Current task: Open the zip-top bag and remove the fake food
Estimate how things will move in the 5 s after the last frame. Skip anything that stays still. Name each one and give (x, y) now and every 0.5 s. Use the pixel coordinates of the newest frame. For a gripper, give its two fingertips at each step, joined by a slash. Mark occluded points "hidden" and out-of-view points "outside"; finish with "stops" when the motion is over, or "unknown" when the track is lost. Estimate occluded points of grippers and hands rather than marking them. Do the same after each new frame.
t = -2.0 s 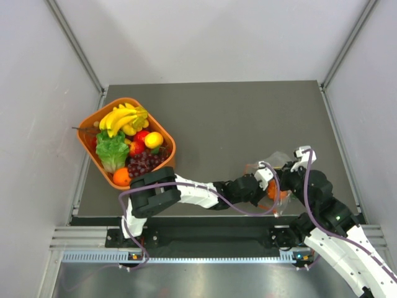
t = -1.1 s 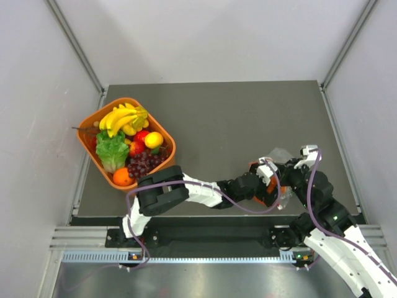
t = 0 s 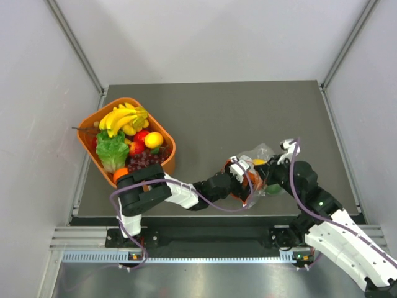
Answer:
dark green toy avocado: (274, 186) (274, 186) (273, 188) (273, 191) (274, 191) (274, 191) (274, 191) (274, 191) (275, 192) stops
robot's left gripper: (242, 173)/(256, 187) (241, 173)/(254, 187) (241, 171)/(255, 186) (245, 172)/(258, 188) (244, 173)/(256, 186) (242, 175)/(253, 187) (240, 172)/(240, 172) (238, 180)/(241, 184) (239, 176)/(253, 189) (237, 175)/(252, 188) (238, 181)/(249, 190)
robot's right gripper: (255, 166)/(255, 166) (251, 162)/(270, 160) (253, 171)/(264, 170) (257, 177)/(257, 177) stops

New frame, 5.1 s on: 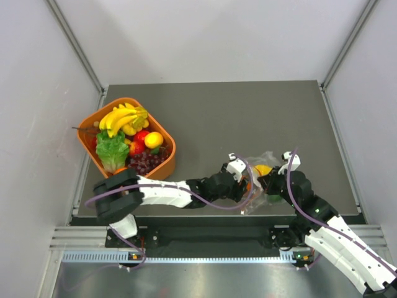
small orange toy pumpkin: (243, 184) (205, 158) (158, 141) (157, 148) stops
yellow oval toy mango: (263, 173) (263, 173) (263, 173) (263, 173) (263, 173) (263, 173) (263, 173) (264, 174) (264, 175) (261, 175) (254, 175)
robot's left gripper: (235, 181)/(246, 189) (202, 153)/(216, 158) (150, 143)/(165, 142) (141, 152)/(163, 150) (149, 133)/(173, 135) (217, 163)/(235, 177) (242, 177)/(256, 191) (247, 182)/(254, 189) (247, 181)/(255, 188) (248, 181)/(258, 191) (248, 175)/(260, 187)
robot's right gripper: (259, 178)/(259, 178) (259, 178)/(259, 178) (258, 178)/(258, 178) (258, 178)/(258, 178) (258, 177)/(258, 177) (261, 174)/(261, 174) (262, 174)/(262, 174) (261, 173)/(267, 173) (269, 162)/(278, 164) (276, 167)/(279, 168) (267, 171)/(270, 172)

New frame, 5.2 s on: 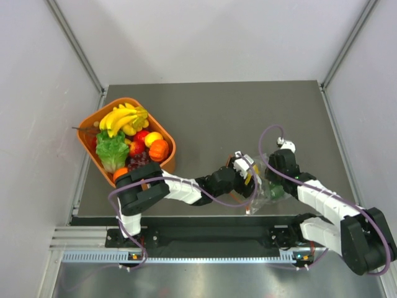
yellow oval toy mango: (251, 175) (252, 177) (248, 177) (231, 176) (197, 168) (156, 134) (142, 132) (140, 138) (141, 141) stops
robot's left gripper: (245, 172)/(258, 184) (242, 173)/(255, 185) (238, 177)/(249, 187) (226, 183)/(237, 194) (191, 176)/(205, 185) (153, 138)/(171, 140) (135, 137)/(152, 137) (131, 145)/(152, 144) (124, 139)/(149, 137) (185, 146)/(206, 159) (212, 180)/(226, 195)

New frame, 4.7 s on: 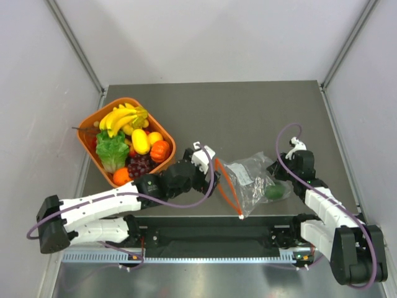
clear zip-top bag with orange zipper: (252, 184) (252, 184) (254, 184) (256, 182) (254, 184) (249, 187) (243, 185) (245, 184) (246, 185) (245, 187) (243, 189)
dark green toy avocado: (274, 192) (274, 192) (275, 192) (276, 191) (273, 196) (269, 196) (266, 190) (268, 190) (266, 196) (261, 198) (261, 199)
robot's left gripper: (201, 165)/(219, 180) (218, 183)/(230, 197) (227, 185)/(236, 195) (225, 176)/(235, 185) (222, 174)/(231, 183) (234, 190)/(241, 202) (230, 187)/(240, 201) (224, 184)/(236, 197) (226, 186)/(237, 198) (239, 192)/(248, 207) (243, 195)/(250, 210)
robot's right gripper: (268, 168)/(269, 168) (267, 168)/(269, 168) (266, 165)/(277, 167) (265, 173)/(279, 177) (265, 185)/(270, 186) (261, 183)/(261, 183) (247, 173)/(256, 175) (262, 176)/(280, 182) (265, 185)/(274, 188) (262, 186)/(262, 186) (258, 186)/(259, 186)

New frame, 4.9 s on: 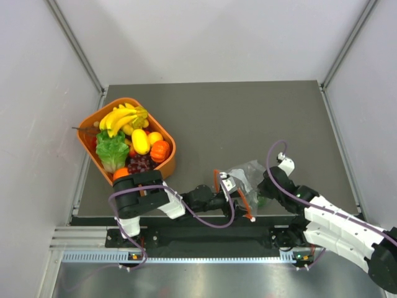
clear zip-top bag with orange zipper: (244, 189) (241, 189) (244, 193) (243, 196) (240, 197) (243, 199) (245, 199) (236, 194) (237, 187) (237, 186) (235, 190)
dark green toy avocado: (261, 199) (260, 200) (259, 205) (257, 207) (256, 208) (256, 208) (257, 209) (250, 201) (247, 198) (245, 196) (239, 200)
robot's left gripper: (243, 195)/(250, 211) (234, 186)/(243, 197) (230, 179)/(241, 190) (237, 195)/(245, 207) (237, 203)/(244, 215) (246, 205)/(251, 217) (251, 205)/(256, 216) (240, 196)/(247, 206) (236, 195)/(236, 195) (234, 193)/(234, 193) (232, 195)/(239, 205)
robot's right gripper: (259, 186)/(259, 186) (252, 186)/(267, 190) (256, 193)/(263, 195) (254, 193)/(254, 193) (252, 193)/(252, 193) (251, 194)/(251, 194) (251, 193)/(251, 193) (245, 192)/(256, 194) (246, 187)/(259, 189) (246, 190)/(252, 191) (250, 196)/(250, 196)

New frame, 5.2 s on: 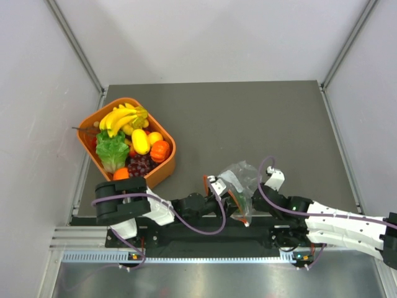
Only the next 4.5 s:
clear zip-top bag with orange zipper: (234, 192) (235, 192) (237, 193) (236, 195) (235, 194) (245, 177) (247, 159) (244, 156) stops
dark green toy avocado: (236, 202) (237, 203) (238, 203) (236, 204) (229, 205) (219, 201) (199, 161) (155, 146) (125, 147) (116, 145)
robot's left gripper: (232, 194)/(240, 206) (239, 193)/(249, 207) (242, 194)/(250, 205) (239, 197)/(248, 208) (230, 200)/(238, 212) (219, 198)/(227, 210) (196, 152)/(209, 159) (142, 135)/(159, 134) (113, 151)/(130, 146) (111, 153)/(126, 147)
robot's right gripper: (252, 199)/(252, 199) (251, 199)/(251, 199) (252, 199)/(252, 199) (253, 199)/(253, 199) (255, 197)/(255, 197) (265, 180)/(265, 180) (269, 164)/(281, 168) (260, 161)/(280, 165) stops

